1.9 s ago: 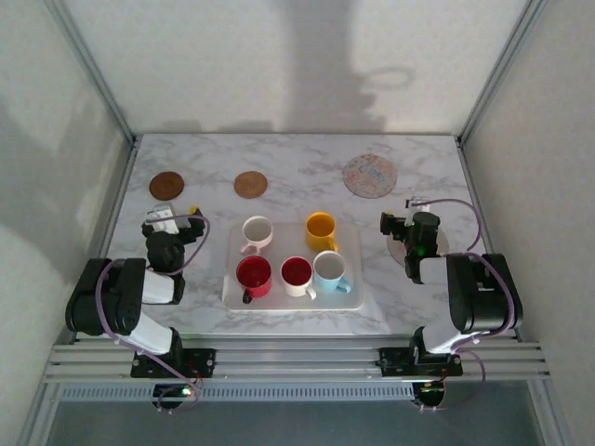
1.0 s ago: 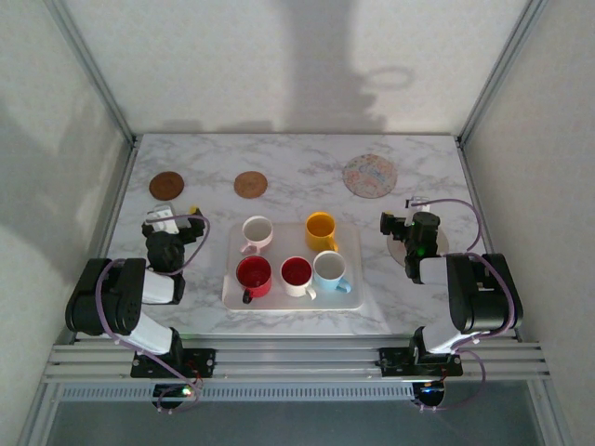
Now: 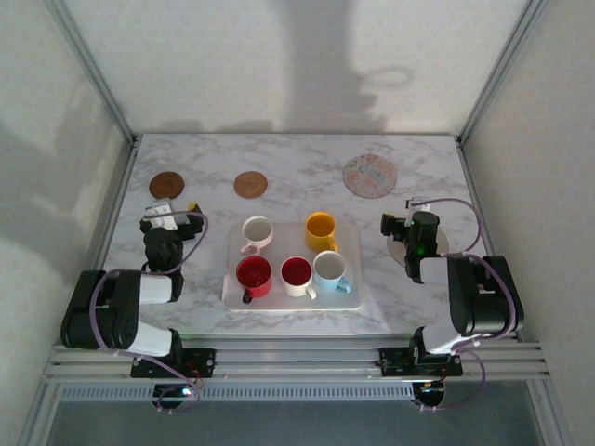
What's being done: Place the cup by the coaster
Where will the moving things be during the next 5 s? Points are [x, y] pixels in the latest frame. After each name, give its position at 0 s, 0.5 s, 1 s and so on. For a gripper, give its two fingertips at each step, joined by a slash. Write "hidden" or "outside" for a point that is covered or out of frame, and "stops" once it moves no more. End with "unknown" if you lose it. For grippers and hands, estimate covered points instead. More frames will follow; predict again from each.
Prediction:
light brown wooden coaster: [250, 184] [250, 184] [250, 184] [250, 184] [250, 184] [250, 184] [250, 184] [250, 184] [250, 184] [258, 185] [271, 187]
robot's left gripper: [157, 211]/[190, 204] [142, 168]/[178, 162] [142, 166]/[178, 158] [153, 194]/[186, 182] [164, 209]/[195, 197] [186, 197]/[202, 191] [220, 182]/[220, 182] [240, 171]/[240, 171] [253, 177]/[253, 177] [261, 178]/[261, 178] [278, 181]/[278, 181]
robot's right gripper: [390, 214]/[421, 217] [391, 188]/[424, 193] [367, 198]/[399, 196] [347, 212]/[376, 209] [334, 220]/[363, 215] [330, 219]/[358, 216] [328, 211]/[356, 208] [330, 201]/[360, 200] [333, 199]/[364, 198] [333, 199]/[364, 198] [335, 203]/[366, 202]

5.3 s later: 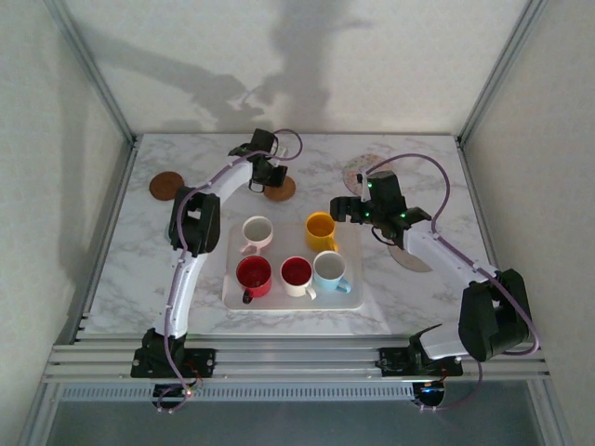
robot's left gripper: [282, 182]/[282, 182] [287, 180]/[287, 180] [286, 180]/[287, 180] [284, 177]/[294, 178] [274, 143]/[294, 144] [231, 163]/[261, 160] [190, 201]/[216, 192] [179, 221]/[187, 217] [176, 228]/[176, 228] [174, 239]/[174, 239] [176, 235]/[176, 235]
robot's right gripper: [336, 206]/[366, 206] [336, 205]/[366, 206] [335, 203]/[365, 204] [334, 204]/[364, 205] [333, 206]/[364, 204] [327, 218]/[358, 210] [318, 236]/[346, 226] [307, 242]/[334, 230] [295, 247]/[320, 234] [288, 245]/[314, 232] [288, 241]/[314, 229]

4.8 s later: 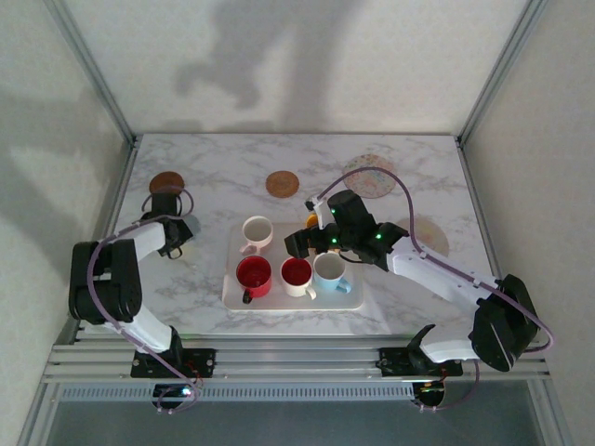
grey-blue coaster: [182, 229] [190, 220] [211, 204] [224, 196] [236, 187] [244, 183] stops
robot's left gripper: [175, 239]/[175, 239] [184, 230]/[184, 230] [204, 212]/[204, 212] [224, 195]/[224, 195] [233, 188]/[233, 188] [236, 191]/[236, 191] [236, 193]/[236, 193] [237, 195]/[237, 195] [233, 173]/[236, 172] [207, 172]/[210, 171] [176, 188]/[176, 188]
robot's right gripper: [287, 242]/[313, 230] [289, 238]/[316, 227] [290, 235]/[318, 224] [293, 232]/[322, 222] [294, 231]/[323, 220] [294, 231]/[323, 221] [294, 232]/[323, 222] [294, 233]/[323, 222] [290, 238]/[318, 223] [286, 245]/[312, 228] [279, 247]/[304, 230]

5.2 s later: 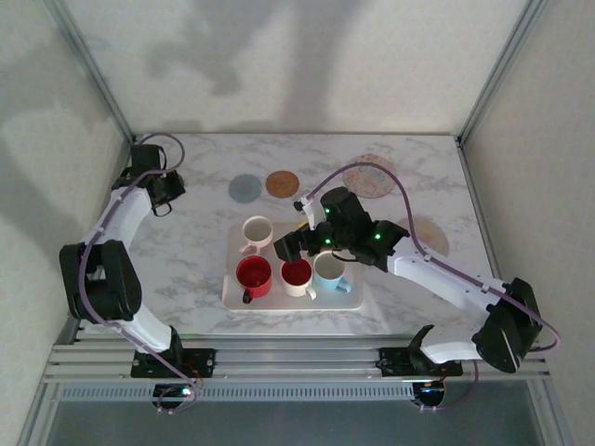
dark brown wooden coaster: hidden [166, 185] [166, 185] [166, 186] [166, 186] [171, 190] [181, 194] [194, 196] [201, 196] stops
robot's left gripper: [173, 190]/[173, 190] [171, 187]/[171, 187] [166, 183]/[166, 183] [164, 183]/[164, 183] [167, 188]/[167, 188] [170, 189]/[170, 189] [181, 197]/[181, 197] [198, 198]/[198, 198] [207, 198]/[207, 198] stops
robot's right gripper: [275, 245]/[299, 229] [261, 238]/[285, 224] [251, 229]/[275, 213] [252, 229]/[276, 214] [252, 226]/[276, 211] [252, 226]/[277, 211] [256, 230]/[280, 214] [259, 231]/[284, 215] [262, 231]/[287, 216] stops

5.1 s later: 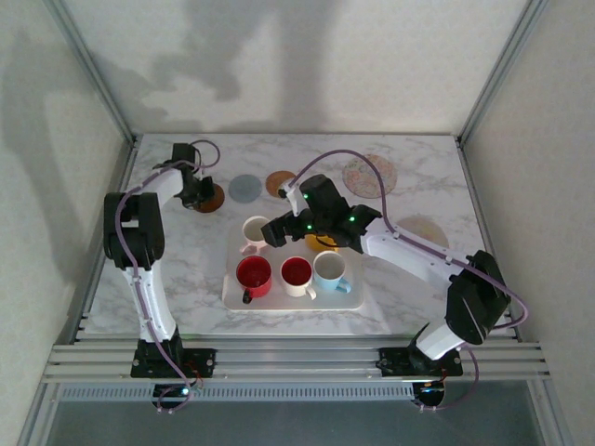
robot's left gripper: [210, 198]/[210, 198] [205, 161]/[212, 159] [208, 156]/[236, 155] [223, 170]/[254, 176] [232, 173]/[262, 181] [235, 175]/[265, 184] stops
robot's right gripper: [265, 230]/[291, 215] [285, 218]/[315, 204] [326, 203]/[359, 195] [359, 197]/[390, 197] [365, 191]/[391, 195] [352, 178]/[376, 180] [347, 175]/[371, 175] [345, 184]/[366, 183] [347, 186]/[368, 184] [350, 187]/[362, 185] [357, 186]/[358, 186]

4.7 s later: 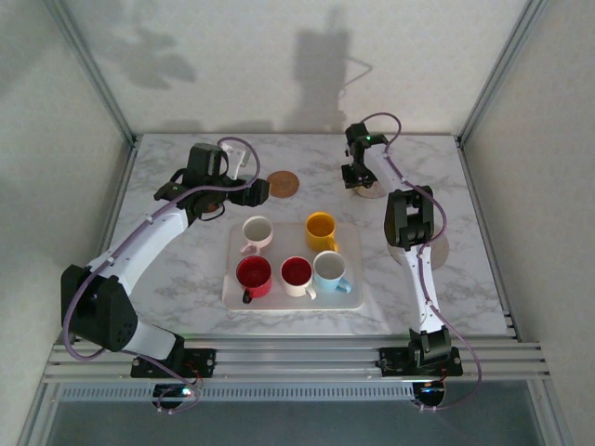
floral patterned round coaster: [372, 177] [373, 177] [366, 180] [355, 183] [345, 186] [341, 186] [338, 186] [336, 186] stops
robot's right gripper: [352, 187]/[360, 186] [357, 185]/[357, 185] [349, 185]/[349, 185] [337, 187]/[337, 187] [328, 188]/[328, 188] [324, 188]/[324, 188] [321, 192]/[321, 192] [318, 190]/[319, 190] [312, 191]/[319, 191] [306, 189]/[322, 189] [305, 165]/[334, 166]

